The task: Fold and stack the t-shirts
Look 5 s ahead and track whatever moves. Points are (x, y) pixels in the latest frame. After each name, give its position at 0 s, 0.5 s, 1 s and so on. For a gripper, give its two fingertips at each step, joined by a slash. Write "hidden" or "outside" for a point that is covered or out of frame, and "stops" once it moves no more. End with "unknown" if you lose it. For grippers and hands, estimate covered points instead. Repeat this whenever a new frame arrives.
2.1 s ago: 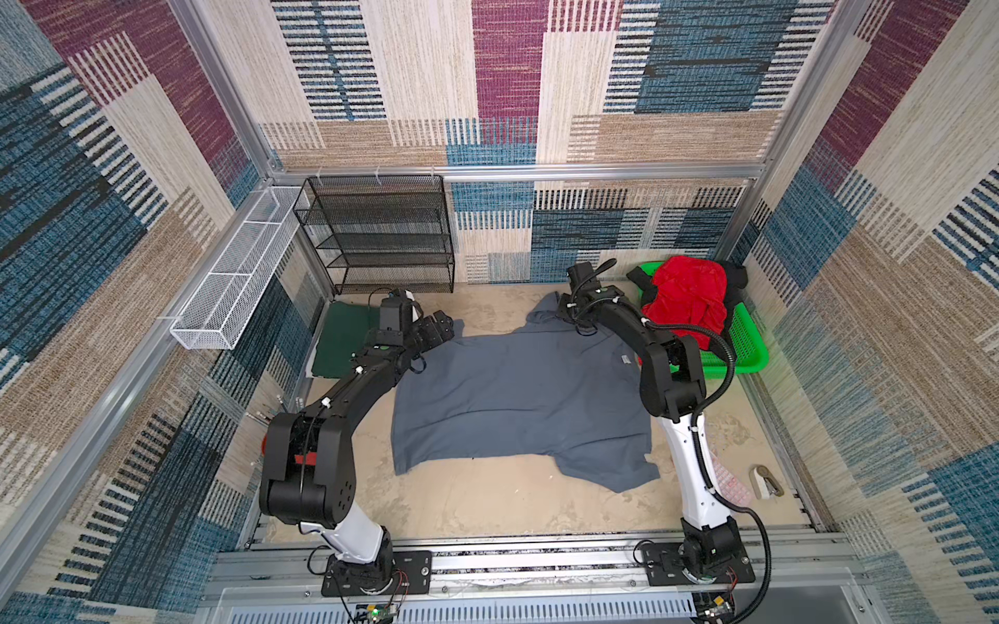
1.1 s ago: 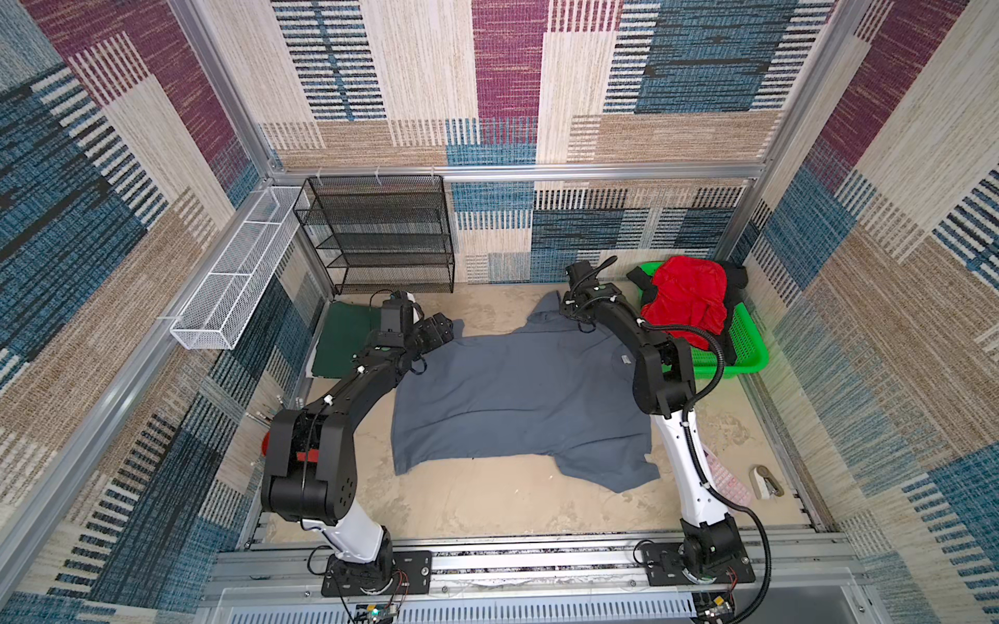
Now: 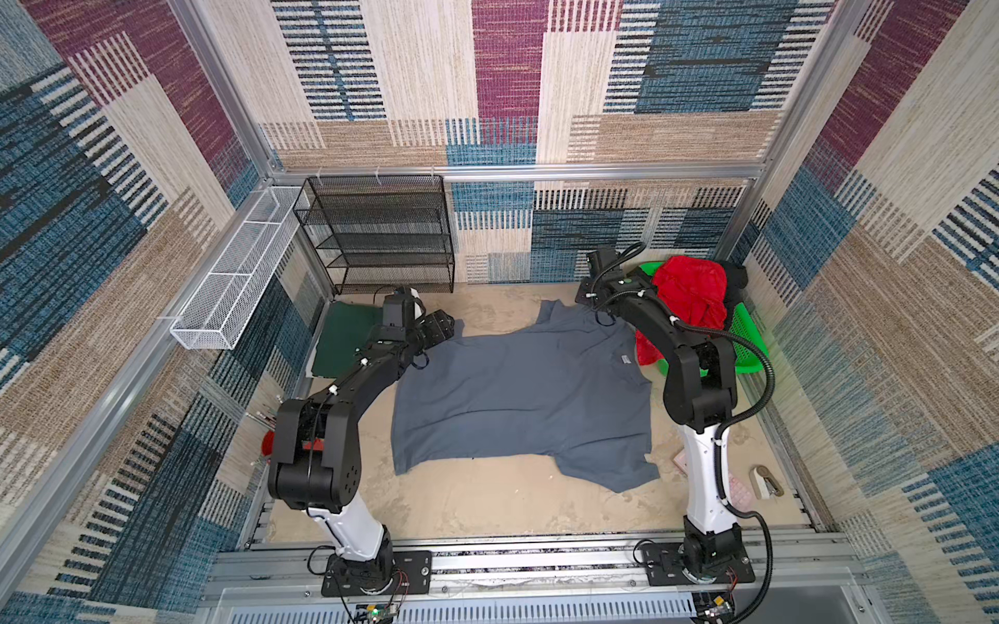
left gripper: (454, 334)/(453, 318) (460, 323)/(457, 310) (462, 329)/(459, 317) (463, 330)/(466, 321) (463, 331)/(473, 325) (464, 331)/(476, 326) (462, 317)/(468, 315) (442, 306)/(446, 304) (439, 317)/(444, 314) (435, 328)/(442, 324) (427, 346)/(435, 342)
right gripper: (576, 301)/(579, 293) (584, 331)/(587, 323) (582, 343)/(585, 334) (582, 344)/(585, 335) (581, 345)/(584, 335) (582, 342)/(584, 335) (587, 310)/(589, 306) (606, 292)/(607, 287) (610, 296)/(613, 291) (615, 300)/(618, 295) (622, 324)/(624, 318)

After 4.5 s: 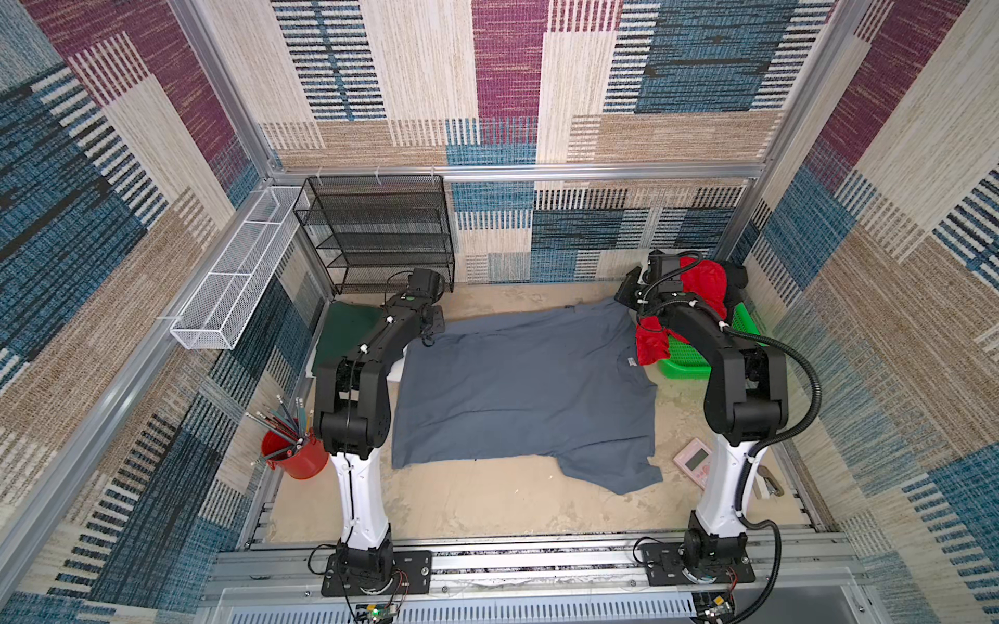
left gripper: (435, 328)/(442, 324) (427, 346)/(435, 342) (422, 358)/(430, 352) (424, 366)/(431, 359) (427, 372)/(433, 365) (431, 376)/(437, 368) (432, 379)/(439, 372) (430, 384)/(437, 376) stops
right gripper: (615, 300)/(618, 295) (622, 324)/(624, 318) (627, 335)/(630, 327) (628, 344)/(629, 334) (621, 351)/(622, 338) (591, 346)/(592, 332) (577, 340)/(578, 327) (576, 335)/(578, 323) (576, 332)/(578, 321) (576, 327)/(578, 319) (577, 324)/(579, 316)

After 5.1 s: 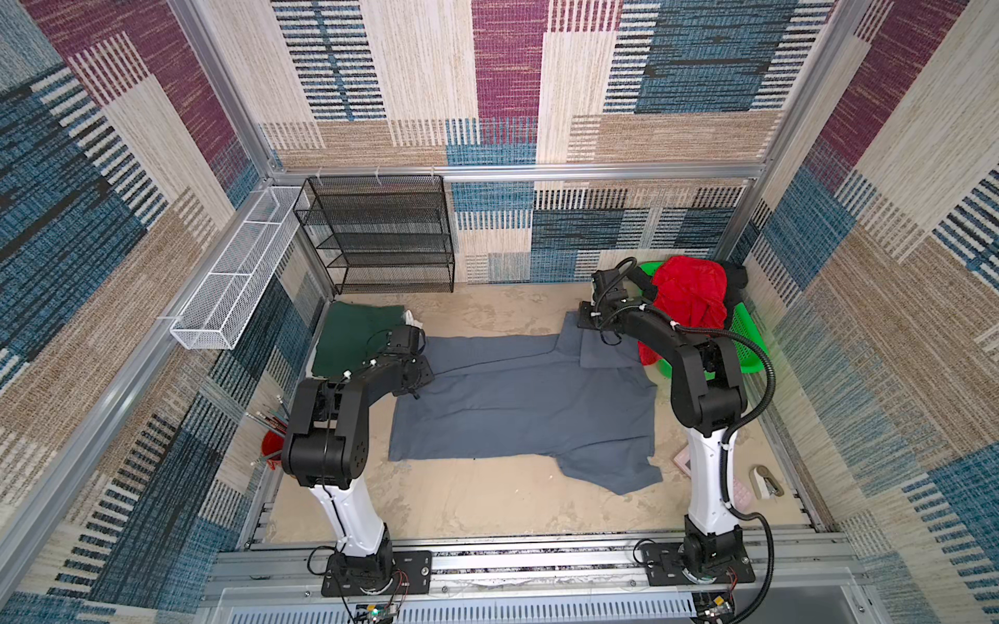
grey-blue t-shirt: (528, 399) (528, 398) (528, 397) (528, 396) (528, 389) (528, 386) (528, 385) (528, 378) (529, 384) stops
left gripper: (428, 382)/(432, 376) (427, 380)/(431, 374) (425, 375)/(429, 369) (421, 366)/(426, 360) (421, 337)/(425, 331) (423, 318)/(427, 312) (425, 317)/(429, 311) (425, 308)/(429, 301) (425, 324)/(429, 317) (423, 338)/(428, 332) (423, 348)/(428, 342)
right gripper: (578, 323)/(579, 315) (578, 321)/(579, 313) (577, 318)/(578, 310) (575, 313)/(577, 305) (577, 297)/(579, 290) (584, 290)/(586, 283) (589, 289)/(591, 281) (584, 272)/(586, 264) (586, 285)/(588, 277) (591, 305)/(593, 297) (593, 307)/(595, 300)

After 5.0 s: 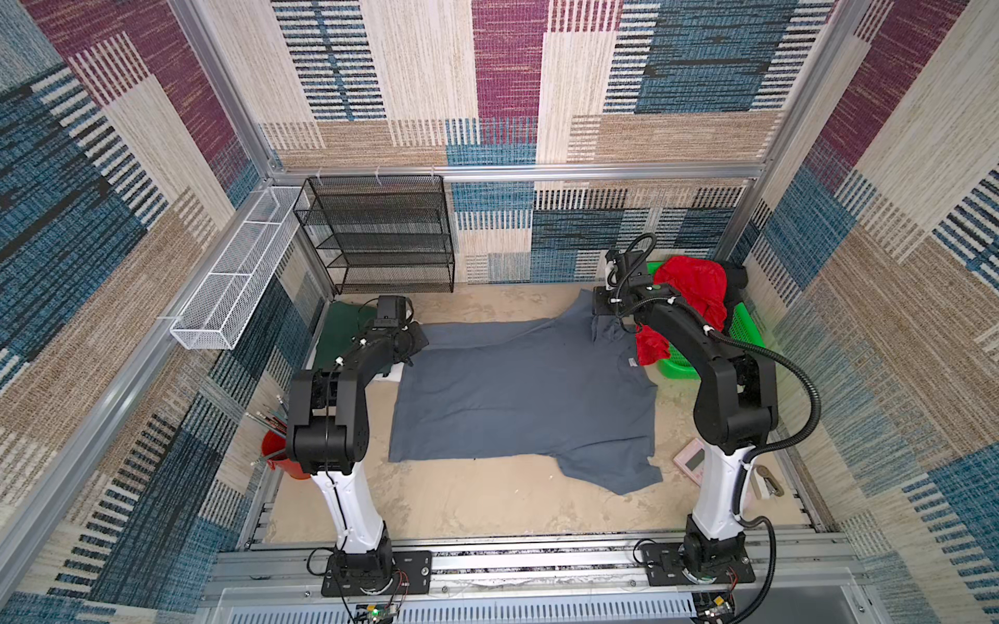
left gripper: (423, 348)/(428, 342) (423, 358)/(428, 350) (438, 352)/(436, 337) (473, 352)/(471, 337) (543, 366)/(541, 352) (579, 372)/(577, 358) (581, 369)/(580, 354) (573, 361)/(572, 345) (554, 345)/(554, 328) (546, 329)/(543, 317) (545, 328)/(542, 318)
right gripper: (593, 307)/(595, 300) (585, 333)/(585, 324) (574, 355)/(572, 341) (590, 360)/(591, 346) (606, 369)/(610, 355) (611, 376)/(619, 363) (612, 378)/(620, 365) (613, 378)/(621, 365) (610, 378)/(620, 365) (602, 367)/(610, 356) (589, 357)/(595, 346)

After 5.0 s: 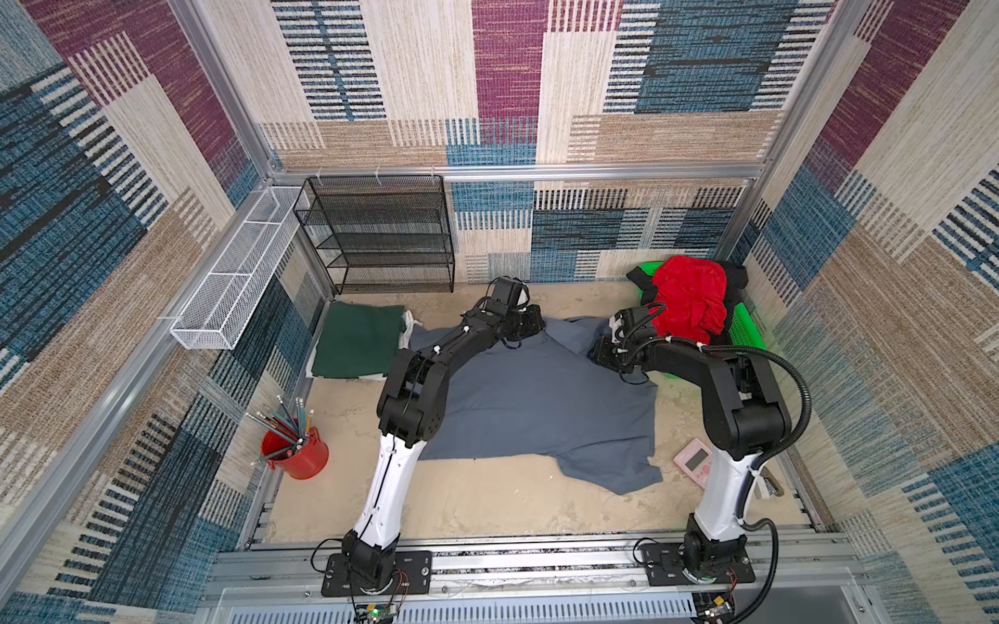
left gripper: (545, 328)/(542, 318) (545, 328)/(543, 321) (543, 326)/(542, 321) (543, 327)/(542, 323) (543, 326)/(542, 322) (544, 330)/(542, 325) (547, 343)/(545, 337) (554, 357)/(552, 351) (551, 357)/(549, 351) (549, 358)/(547, 349) (525, 358)/(522, 344)
right gripper: (589, 357)/(595, 346) (585, 354)/(590, 346) (589, 356)/(592, 348) (584, 352)/(587, 344) (585, 354)/(588, 346) (587, 348)/(589, 340) (600, 356)/(602, 349) (609, 369)/(610, 363) (608, 382)/(609, 375) (607, 391)/(609, 382) (609, 378)/(613, 364)

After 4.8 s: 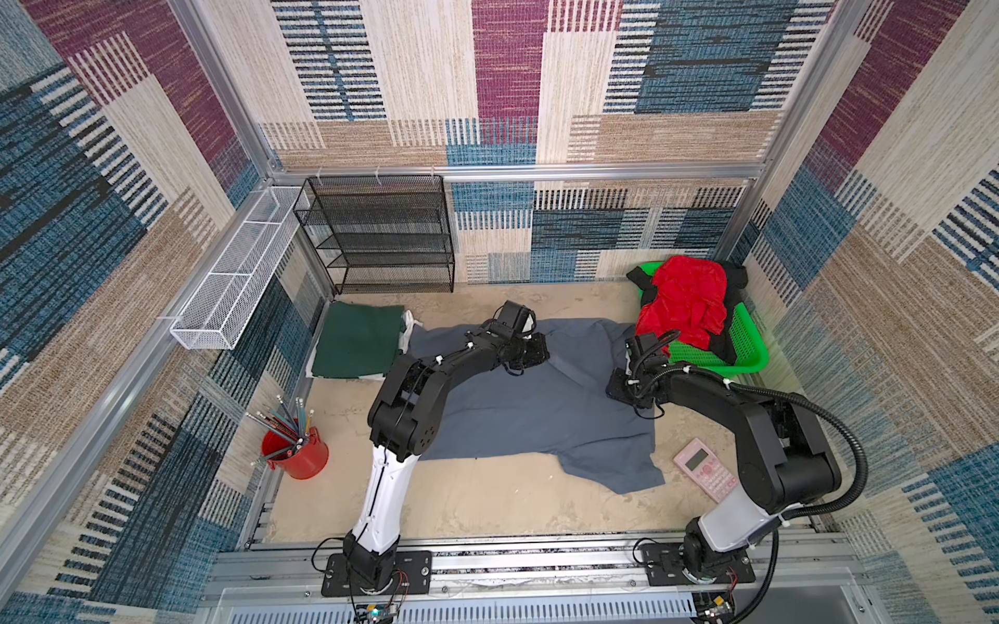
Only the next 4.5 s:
left gripper: (549, 359)/(546, 346) (489, 356)/(485, 340) (450, 367)/(456, 355) (432, 370)/(443, 362) (429, 369)/(440, 361) (429, 367)/(439, 359) (430, 364)/(438, 357) (431, 360)/(437, 354) (425, 351)/(431, 346) (420, 345)/(425, 340)
right gripper: (607, 393)/(610, 381) (612, 354)/(617, 340) (612, 342)/(617, 328) (611, 336)/(616, 322) (605, 340)/(608, 326) (599, 350)/(602, 337) (597, 354)/(600, 343) stops

